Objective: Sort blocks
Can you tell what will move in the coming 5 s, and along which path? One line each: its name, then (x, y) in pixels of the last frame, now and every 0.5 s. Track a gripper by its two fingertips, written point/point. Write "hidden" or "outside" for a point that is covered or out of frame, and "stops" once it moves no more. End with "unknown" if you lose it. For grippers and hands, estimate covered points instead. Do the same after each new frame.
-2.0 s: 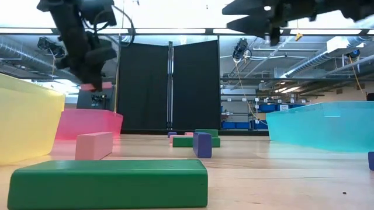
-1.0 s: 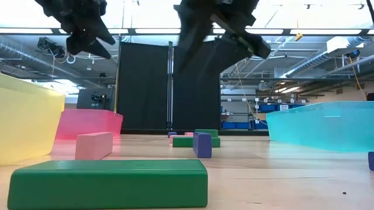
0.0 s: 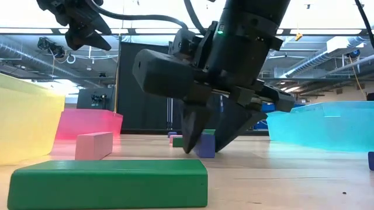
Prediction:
purple block: (204, 145) (94, 59) hidden hidden hidden hidden hidden hidden hidden hidden hidden
pink block: (94, 146) (94, 146) (94, 146) (94, 146) (94, 146) (94, 146) (94, 146) (94, 146) (104, 146) (130, 87) (123, 65)
robot's left gripper: (111, 49)/(111, 35) (111, 49)/(112, 34) (109, 52)/(110, 37) (111, 63)/(110, 50) (125, 65)/(121, 51) (133, 70)/(105, 61) (130, 121)/(84, 125) (120, 148)/(74, 156) (109, 152)/(98, 154) (172, 70)/(167, 70) (120, 69)/(122, 68)
robot's right gripper: (187, 155)/(213, 155) (135, 118)/(144, 119) outside outside outside outside/(229, 3) outside outside outside outside outside

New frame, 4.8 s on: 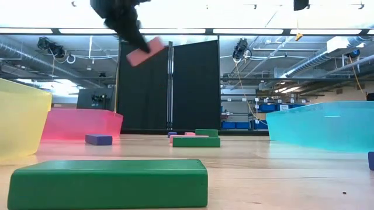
pink block: (146, 51) (89, 85) hidden hidden hidden hidden hidden hidden hidden hidden hidden
green block: (196, 142) (196, 142) (196, 142) (196, 142) (196, 142) (197, 94) (198, 35) (301, 44) hidden hidden hidden
purple block: (99, 139) (99, 139) (99, 139) (99, 139) (99, 139) (99, 139) (99, 139) (99, 139) (99, 139) (105, 125) (111, 111)
robot's left gripper: (149, 54)/(148, 53) (90, 87)/(94, 87) (117, 70)/(124, 62) (129, 42)/(130, 24) (128, 14)/outside (128, 13)/outside (132, 50)/(129, 32) (116, 84)/(106, 82) (108, 107)/(94, 112) (105, 132)/(85, 139) (100, 142)/(92, 145)
robot's right gripper: outside outside outside/(217, 13) (181, 108)/(189, 107) (190, 142)/(194, 137) (193, 149)/(195, 147) (194, 43)/(196, 45) (298, 48)/(303, 47) (335, 98)/(350, 91) (307, 52)/(324, 57) outside

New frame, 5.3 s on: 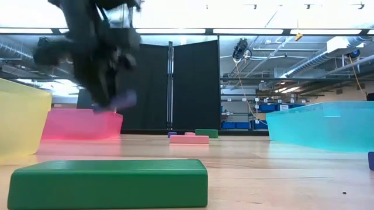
pink block: (189, 139) (189, 139) (189, 139) (189, 139) (178, 129) (149, 104) (120, 82) hidden hidden hidden hidden
robot's left gripper: (116, 105)/(109, 106) outside outside outside outside outside outside outside outside (128, 14)/outside (146, 79)/(94, 43)
robot's right gripper: outside outside outside (193, 87)/(201, 90) (192, 144)/(195, 138) (168, 133)/(172, 133) (110, 77)/(116, 81) (90, 82)/(98, 86) (97, 49)/(111, 61) outside/(198, 14) outside

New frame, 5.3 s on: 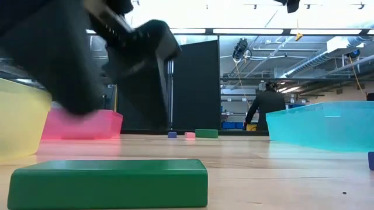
green block: (109, 184) (127, 178) (228, 134) (262, 106) (297, 79) (279, 106) (261, 133) (257, 143) (284, 107) (321, 91) hidden
robot's left gripper: (163, 134)/(87, 126) (152, 194)/outside (228, 138)/(232, 142) (310, 59)/(320, 54) (301, 75)/(315, 67) (284, 69)/(302, 54) (240, 117)/(252, 114) (235, 147)/(252, 155) (258, 131)/(265, 133) (305, 83)/(314, 79) (318, 97)/(349, 86)

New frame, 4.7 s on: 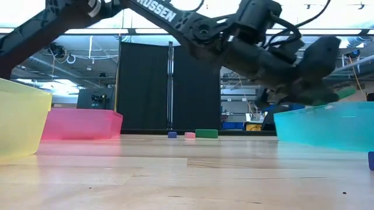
purple block: (372, 161) (372, 161) (372, 161) (372, 161) (372, 161) (372, 161) (355, 158) (289, 146) hidden hidden hidden
robot's left gripper: (326, 102)/(336, 99) (317, 68)/(351, 56) (250, 22)/(250, 22) outside outside outside outside outside outside outside outside
robot's right gripper: outside outside outside outside/(331, 32) outside outside outside (231, 129)/(228, 128) outside/(99, 4) outside outside

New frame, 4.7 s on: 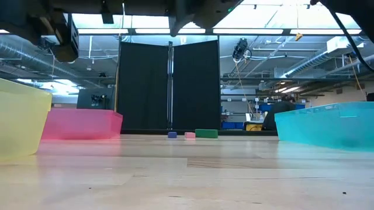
purple block: (172, 135) (172, 135) (172, 135) (172, 135) (172, 135) (172, 135) (172, 135) (172, 135) (174, 134) (174, 116) (140, 44)
robot's left gripper: outside outside outside (157, 50)/(161, 46) (170, 103)/(178, 101) (173, 118)/(186, 118) (164, 123)/(178, 123) (165, 134)/(179, 134) (168, 140)/(177, 140) (174, 120)/(180, 120) (146, 38)/(149, 36)
robot's right gripper: outside outside/(67, 6) (206, 13)/(215, 27) (242, 0)/(248, 14) outside/(252, 5) outside/(252, 4) outside/(251, 5) outside/(251, 1) stops

